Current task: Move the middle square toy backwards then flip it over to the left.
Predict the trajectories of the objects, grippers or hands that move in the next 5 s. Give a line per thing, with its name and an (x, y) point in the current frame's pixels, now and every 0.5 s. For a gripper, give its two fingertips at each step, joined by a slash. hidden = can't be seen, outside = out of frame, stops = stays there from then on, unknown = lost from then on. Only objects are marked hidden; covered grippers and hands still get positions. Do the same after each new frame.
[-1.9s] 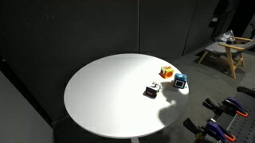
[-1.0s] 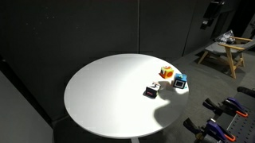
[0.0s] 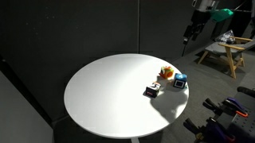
gripper: (194, 41)/(186, 45) (190, 44)/(182, 48) (190, 45)/(182, 48) (187, 53)/(180, 58) (186, 60)/(181, 66) (185, 65)/(181, 72) (184, 69)/(180, 76) (185, 71)/(181, 78) stops

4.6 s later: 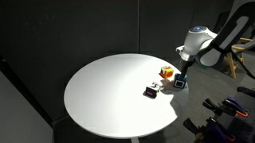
blue and black soft toy cube: (180, 81) (180, 81) (180, 81) (180, 81) (179, 81) (178, 76) (177, 72) (176, 67) (172, 64) (171, 66) (169, 67)
gripper: (184, 70)/(181, 79) (184, 71)/(182, 79) (184, 72)/(182, 81) (184, 74)/(182, 83) (184, 76)/(182, 82) (183, 76)/(182, 78) (182, 71)/(182, 72) (178, 65)/(178, 66) (175, 63)/(174, 64) (174, 65)/(173, 66) (172, 66)/(171, 67)

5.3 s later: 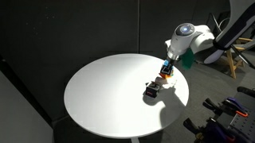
blue and black soft toy cube: (167, 68) (165, 69) (165, 70) (163, 73) (163, 74) (164, 76) (165, 78) stops
gripper: (170, 66)/(169, 68) (168, 67)/(167, 68) (167, 68)/(167, 70) (167, 70)/(166, 72) (166, 71)/(166, 73) (167, 70)/(165, 74) (169, 66)/(164, 76) (170, 67)/(165, 77) (173, 67)/(168, 76) (176, 70)/(170, 78) (174, 69)/(169, 76)

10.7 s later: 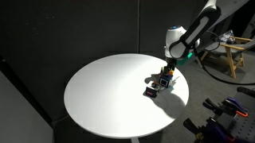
gripper: (173, 70)/(167, 76) (173, 70)/(167, 76) (173, 70)/(167, 76) (172, 70)/(167, 77) (172, 71)/(166, 78) (171, 72)/(166, 80) (170, 74)/(166, 82) (171, 77)/(167, 85) (172, 77)/(168, 86) (177, 78)/(171, 86) (179, 78)/(172, 85)

